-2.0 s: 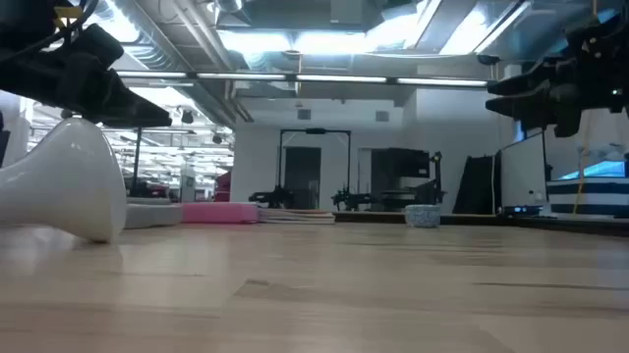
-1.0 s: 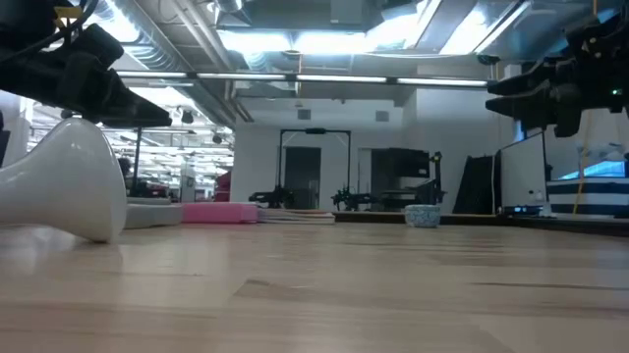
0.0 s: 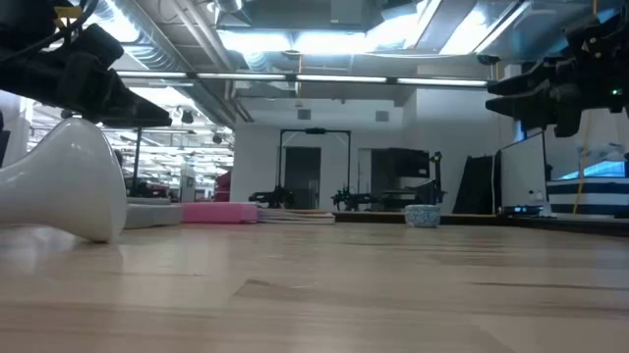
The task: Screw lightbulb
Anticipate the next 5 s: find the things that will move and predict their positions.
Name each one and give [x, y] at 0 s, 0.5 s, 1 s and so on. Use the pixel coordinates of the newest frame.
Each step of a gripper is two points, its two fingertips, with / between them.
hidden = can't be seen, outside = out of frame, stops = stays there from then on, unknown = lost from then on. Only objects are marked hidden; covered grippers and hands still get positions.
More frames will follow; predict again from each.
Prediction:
white lightbulb: [61, 186] [61, 186] [61, 186] [61, 186] [61, 186] [61, 186] [70, 188] [92, 192] [114, 196] [128, 198] [128, 198]
robot's left gripper: [170, 124]/[167, 119] [177, 99]/[177, 72] [177, 96]/[179, 66] [192, 83]/[190, 45] [219, 7]/outside [92, 119]/[119, 87] outside/[9, 155] [31, 210]/[57, 185] [150, 115]/[170, 83] [101, 91]/[113, 86] [93, 150]/[100, 153]

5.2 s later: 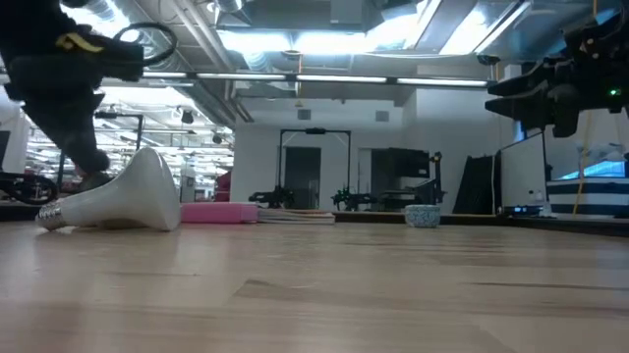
white lightbulb: [128, 198] [140, 199] [158, 194] [184, 181] [210, 168] [235, 149] [259, 120] [271, 107] [266, 111] [263, 116] [262, 120]
robot's left gripper: [98, 169]/[102, 172] [133, 190]/[137, 195] [147, 211]/[157, 215] [162, 207]/[174, 207] [181, 199]/[193, 195] [233, 157]/[245, 142] [259, 128]/[270, 110] [267, 125]/[278, 110] [265, 129]/[276, 116] [257, 136]/[269, 125] [256, 138]/[268, 128]
robot's right gripper: [485, 109]/[487, 93] [485, 109]/[487, 93] [485, 109]/[487, 93] [485, 109]/[487, 93] [487, 103]/[486, 90] [504, 79]/[487, 76] [508, 71]/[486, 71] [480, 60]/[461, 66] [368, 15]/[345, 20] [288, 47]/[261, 36] [164, 74]/[141, 33]

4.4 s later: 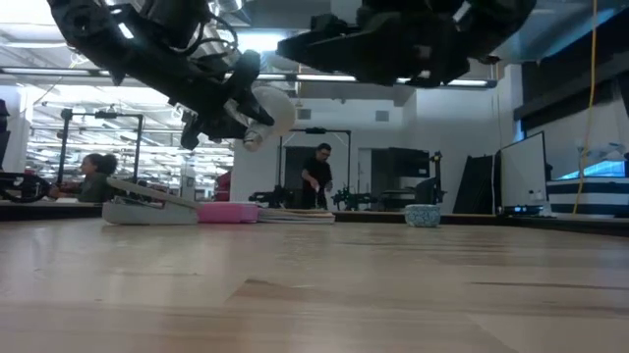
robot's left gripper: [260, 134]/[271, 123] [256, 138]/[268, 128] [256, 137]/[267, 129] [255, 145]/[266, 136] stops
robot's right gripper: [305, 44]/[275, 41] [188, 49]/[168, 12] [57, 129]/[34, 65] outside outside outside outside outside outside outside outside

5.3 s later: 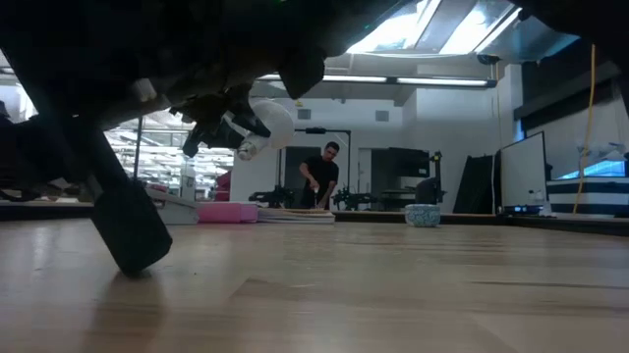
white lightbulb: [262, 126] [262, 126] [264, 124] [264, 124] [255, 80] [243, 89] [241, 89] stops
bundled black power cord: hidden hidden hidden hidden hidden hidden hidden hidden hidden [92, 217] [227, 216]
robot's left gripper: [258, 145]/[268, 135] [258, 145]/[268, 135] [260, 141]/[270, 130] [260, 140]/[270, 130] [251, 96]/[259, 85] [233, 96]/[241, 85] [231, 102]/[240, 91] stops
robot's right gripper: outside outside outside outside outside outside outside outside [91, 268]/[57, 246] [184, 240]/[155, 230] [303, 241]/[279, 240]

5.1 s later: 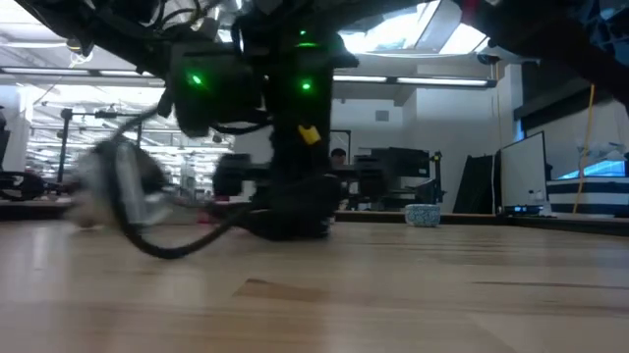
chrome lamp base with socket: [118, 186] [183, 189] [181, 189] [180, 189] [179, 189] [199, 190] [230, 193] stops
bundled black power cord: [255, 217] [291, 220] [291, 220] [291, 220] [291, 220] [295, 220] [322, 222] [359, 223] [374, 224] stops
robot's right gripper: [326, 242]/[303, 243] [339, 201]/[314, 201] [258, 111]/[237, 102] [190, 157]/[175, 144] [181, 154]/[168, 141] [194, 173]/[180, 161] [265, 193]/[246, 187] [276, 178]/[255, 174] [270, 146]/[249, 143] [275, 34]/[251, 35] outside

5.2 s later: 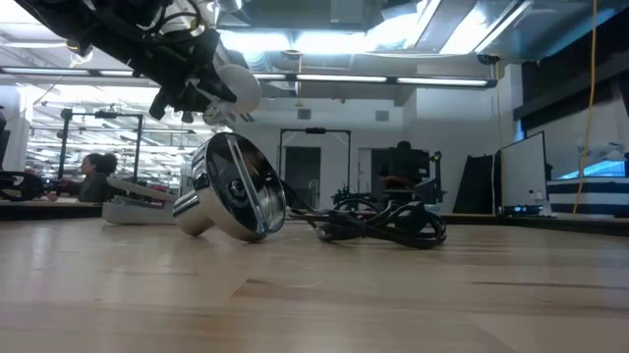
bundled black power cord: [374, 224] [374, 224] [374, 224] [374, 224] [374, 224] [374, 224] [373, 224] [373, 224] [372, 224] [362, 222] [350, 221]
robot's right gripper: outside outside [352, 50]/[346, 48] [299, 80]/[293, 77] [273, 97]/[260, 94] [268, 151]/[253, 147] [268, 148]/[250, 148] [251, 165]/[236, 162] [245, 165]/[241, 164] [235, 168]/[233, 167] [252, 145]/[251, 145]

